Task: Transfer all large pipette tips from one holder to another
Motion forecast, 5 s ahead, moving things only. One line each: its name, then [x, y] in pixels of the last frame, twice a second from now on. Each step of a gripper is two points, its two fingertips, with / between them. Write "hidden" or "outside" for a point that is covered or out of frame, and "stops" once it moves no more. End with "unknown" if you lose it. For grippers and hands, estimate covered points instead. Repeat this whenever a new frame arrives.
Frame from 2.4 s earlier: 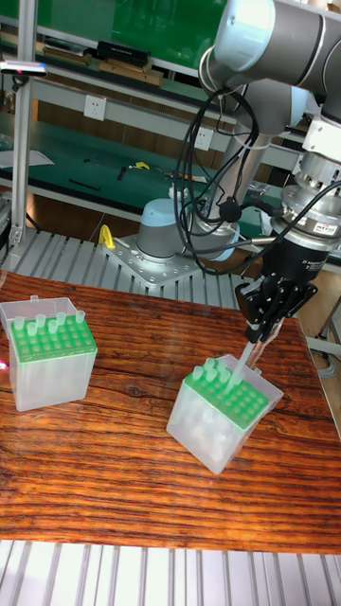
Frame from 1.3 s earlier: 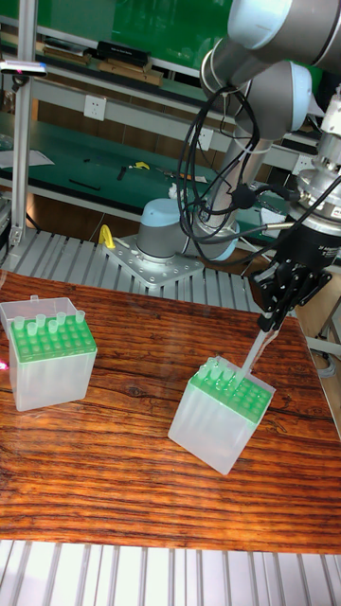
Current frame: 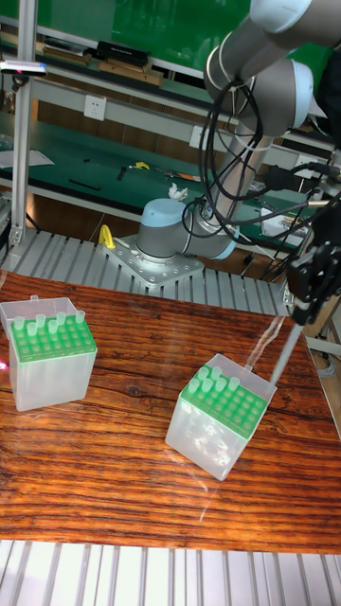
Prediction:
translucent large pipette tip: [287, 353] [284, 340] [281, 327] [270, 315] [228, 300] [178, 288] [153, 283] [133, 279] [97, 270] [91, 278] [85, 286]
black two-finger gripper: [298, 321]/[308, 322] [295, 308]/[306, 309] [293, 295]/[303, 296] [282, 282]/[293, 283] [239, 268]/[250, 269] [186, 255]/[197, 256] [159, 250]/[170, 251] [138, 247]/[149, 247] [101, 237]/[112, 237] [94, 246]/[106, 246] [88, 255]/[100, 254]

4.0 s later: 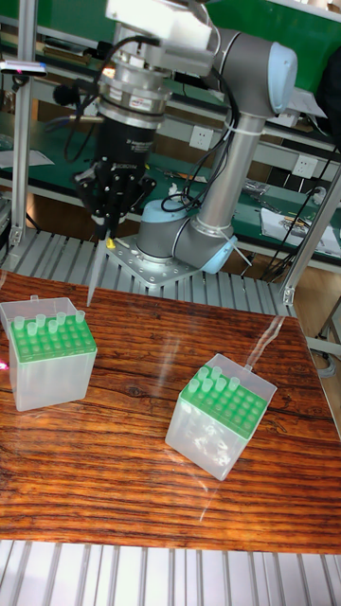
translucent large pipette tip: [97, 270] [91, 278] [85, 286] [83, 290] [82, 292] [81, 294] [81, 295] [82, 296] [78, 313] [74, 330] [70, 347]
black two-finger gripper: [101, 237]/[112, 237] [94, 246]/[106, 246] [88, 255]/[100, 254] [85, 259]/[97, 259] [84, 262]/[96, 261] [83, 264]/[95, 263] [83, 265]/[95, 264] [84, 266]/[96, 264] [89, 272]/[104, 271] [94, 278]/[111, 277] [100, 285]/[118, 284]

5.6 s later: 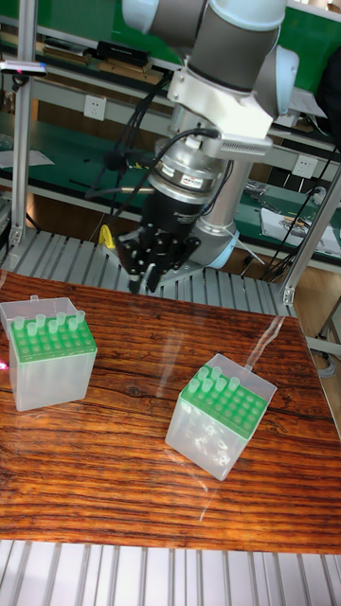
black two-finger gripper: [134, 291]/[151, 290] [144, 289]/[159, 289] [154, 287]/[167, 287] [151, 288]/[163, 288] [166, 295]/[177, 294] [212, 308]/[222, 308] [258, 322]/[267, 322] [259, 336]/[268, 335] [260, 350]/[268, 349] [268, 359]/[277, 356] [282, 362]/[293, 358]

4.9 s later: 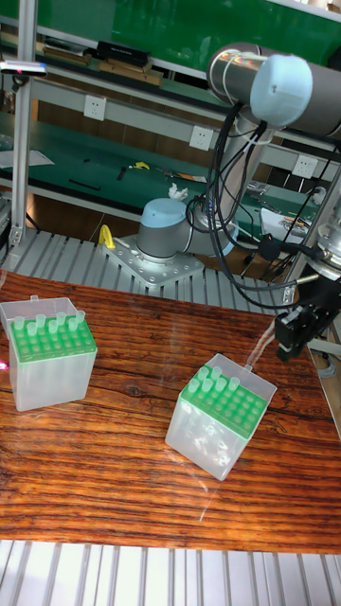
black two-finger gripper: [282, 359]/[293, 356] [282, 370]/[295, 365] [250, 397]/[265, 387] [240, 396]/[255, 385] [236, 392]/[251, 380] [233, 392]/[248, 381] [230, 393]/[244, 383] [230, 393]/[242, 384] [230, 392]/[240, 385] [230, 391]/[238, 386] [236, 382]/[244, 377]

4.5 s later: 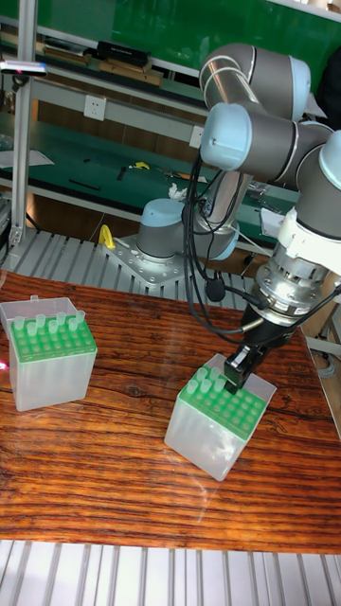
translucent large pipette tip: [223, 405] [227, 398] [232, 392] [237, 386] [244, 367] [252, 348] [253, 340] [251, 334] [250, 328] [229, 322] [196, 314]
black two-finger gripper: [230, 391]/[238, 386] [236, 382]/[244, 377] [242, 372]/[250, 368] [248, 363]/[256, 359] [257, 342]/[265, 339] [266, 321]/[274, 318] [266, 311]/[274, 309] [263, 305]/[272, 302] [260, 298]/[270, 296] [239, 291]/[249, 289] [205, 281]/[215, 280]

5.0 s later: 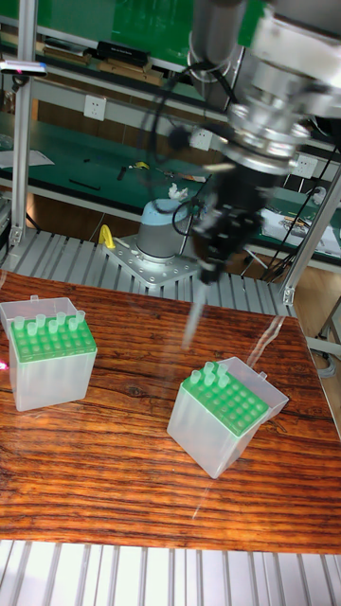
translucent large pipette tip: [196, 314] [171, 309] [146, 303] [121, 298] [93, 291] [66, 292] [39, 294] [32, 298] [24, 302] [24, 303] [28, 303]
black two-finger gripper: [205, 281]/[215, 280] [178, 276]/[189, 275] [151, 270]/[163, 269] [125, 265]/[137, 264] [94, 260]/[107, 259] [68, 261]/[80, 260] [42, 263]/[55, 263] [34, 267]/[48, 266] [27, 270]/[40, 270] [27, 271]/[40, 271] [29, 271]/[43, 271]

